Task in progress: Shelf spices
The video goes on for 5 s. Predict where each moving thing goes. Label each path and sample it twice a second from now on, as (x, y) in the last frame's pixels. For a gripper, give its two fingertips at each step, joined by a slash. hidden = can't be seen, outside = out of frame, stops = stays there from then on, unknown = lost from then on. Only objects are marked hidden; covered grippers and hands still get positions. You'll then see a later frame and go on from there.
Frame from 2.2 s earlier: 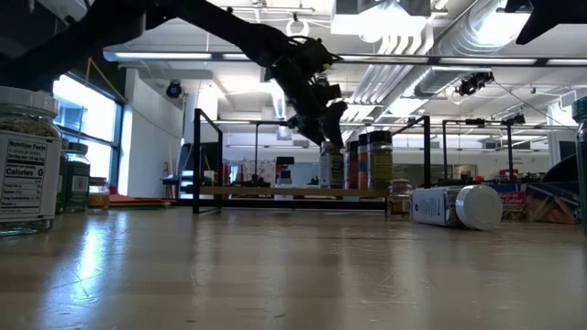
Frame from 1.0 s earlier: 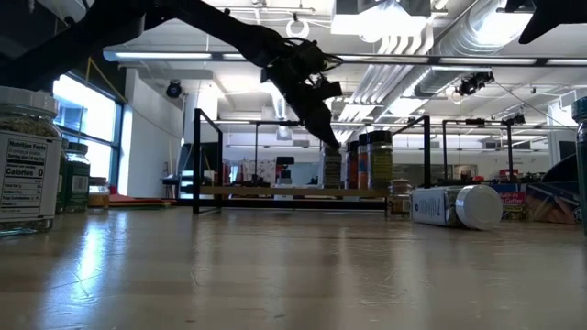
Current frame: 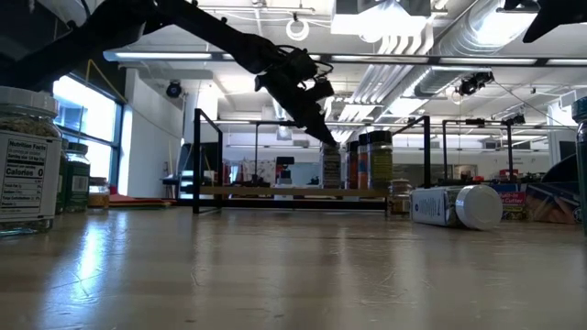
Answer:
white-labelled seasoning jar: (454, 206) (454, 206) (454, 206) (454, 206) (454, 206) (452, 206) (451, 206) (446, 206) (426, 206) (407, 206) (404, 206)
robot's left gripper: (335, 142)/(336, 144) (336, 139)/(338, 142) (334, 138)/(335, 143) (336, 115)/(340, 117) (327, 58)/(337, 42) (277, 44)/(287, 27) (275, 42)/(281, 25) (280, 39)/(289, 22) (281, 35)/(290, 15) stops
robot's right gripper: (509, 12)/(527, 42) (506, 10)/(526, 40) (504, 7)/(524, 38) (506, 7)/(523, 38) (549, 28)/(499, 60) (480, 161)/(429, 165) (473, 182)/(426, 183) (463, 207)/(417, 202) (447, 221)/(410, 215) (431, 200)/(397, 196) (425, 170)/(374, 169)

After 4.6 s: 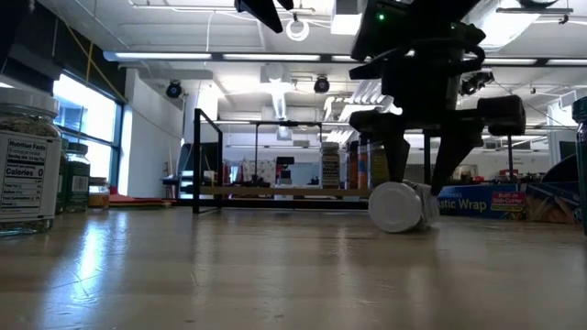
white-labelled seasoning jar: (404, 206) (405, 206) (402, 206) (422, 11) hidden hidden hidden (316, 5) (318, 72) (324, 131) (332, 153)
robot's left gripper: (281, 33)/(290, 12) (281, 33)/(290, 12) (280, 27)/(289, 4) outside outside outside outside outside (323, 70)/(329, 55) (324, 149)/(328, 148) (339, 140)/(345, 142)
robot's right gripper: (432, 196)/(396, 193) (426, 179)/(374, 175) (433, 233)/(394, 230) outside/(401, 29) outside outside outside outside/(363, 2) (418, 26)/(426, 63) (437, 4)/(450, 36) (429, 19)/(446, 48)

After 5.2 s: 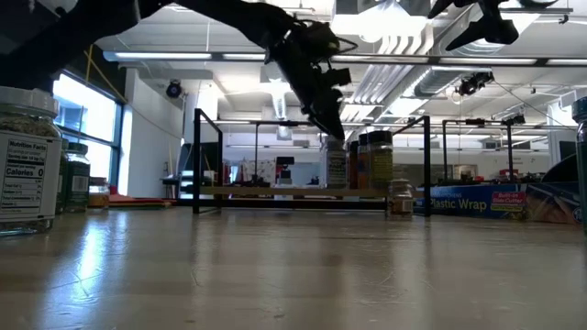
robot's left gripper: (338, 133)/(344, 135) (319, 140)/(325, 138) (319, 161)/(328, 160) (322, 160)/(332, 158) (323, 159)/(335, 157) (321, 159)/(334, 157) (325, 134)/(334, 131) (340, 125)/(343, 124) (336, 137)/(339, 139) stops

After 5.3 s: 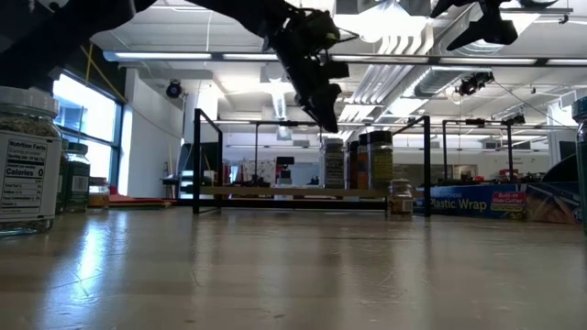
white-labelled seasoning jar: (24, 161) (24, 161) (24, 161) (24, 161) (24, 161) (25, 161) (140, 157) (329, 148) (339, 168) (338, 181) (337, 181)
robot's left gripper: (334, 128)/(337, 130) (303, 60)/(306, 54) outside (104, 66)/(31, 33) (61, 114)/outside (47, 144)/outside (161, 95)/(139, 75) (316, 139)/(326, 132) (324, 155)/(337, 148) (335, 147)/(335, 146) (346, 151)/(340, 152)
robot's right gripper: (431, 19)/(446, 49) (422, 9)/(430, 39) (420, 8)/(419, 34) (415, 11)/(418, 38) (416, 6)/(419, 37) (416, 7)/(419, 37) (416, 6)/(419, 37) (441, 8)/(442, 39) (454, 5)/(459, 37) stops

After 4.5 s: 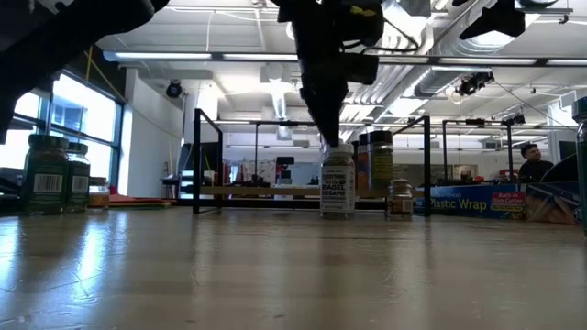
white-labelled seasoning jar: (338, 181) (337, 181) (334, 181) (326, 153) (339, 153) (348, 161) (348, 161) (345, 161) (339, 160) stops
robot's left gripper: (335, 147)/(335, 146) (346, 151)/(340, 152) (339, 161)/(335, 162) (329, 137)/(333, 136) (338, 133)/(343, 132) (341, 130)/(346, 131) (350, 130)/(353, 131) (344, 137)/(346, 139) (338, 138)/(341, 140) (337, 138)/(340, 141) (340, 129)/(344, 132)

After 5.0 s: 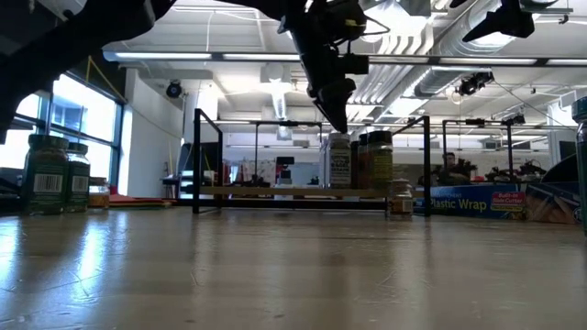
white-labelled seasoning jar: hidden hidden hidden hidden hidden hidden hidden hidden (81, 131) (179, 156) (270, 174)
robot's left gripper: (340, 129)/(344, 132) (310, 47)/(319, 41) outside outside outside outside outside outside outside (188, 144)/(211, 137) (270, 153)/(298, 144)
robot's right gripper: (450, 9)/(462, 40) (449, 7)/(459, 38) (433, 11)/(436, 36) (417, 23)/(416, 46) (416, 23)/(416, 46) (415, 22)/(416, 46) (415, 21)/(417, 46) (415, 21)/(417, 46) (413, 19)/(413, 43) (418, 17)/(419, 43) (430, 15)/(431, 42)

